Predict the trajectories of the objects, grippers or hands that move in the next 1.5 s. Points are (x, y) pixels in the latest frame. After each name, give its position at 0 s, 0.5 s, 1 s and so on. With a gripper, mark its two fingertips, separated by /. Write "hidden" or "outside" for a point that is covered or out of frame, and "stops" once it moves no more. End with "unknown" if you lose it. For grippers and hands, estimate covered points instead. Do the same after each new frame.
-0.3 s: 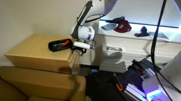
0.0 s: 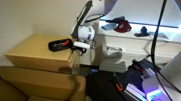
light wooden drawer: (72, 55) (73, 54) (75, 54) (77, 54)
robot gripper: (72, 53)/(82, 56) (72, 52)/(81, 56) (76, 52)/(83, 57) (81, 52)/(85, 58)

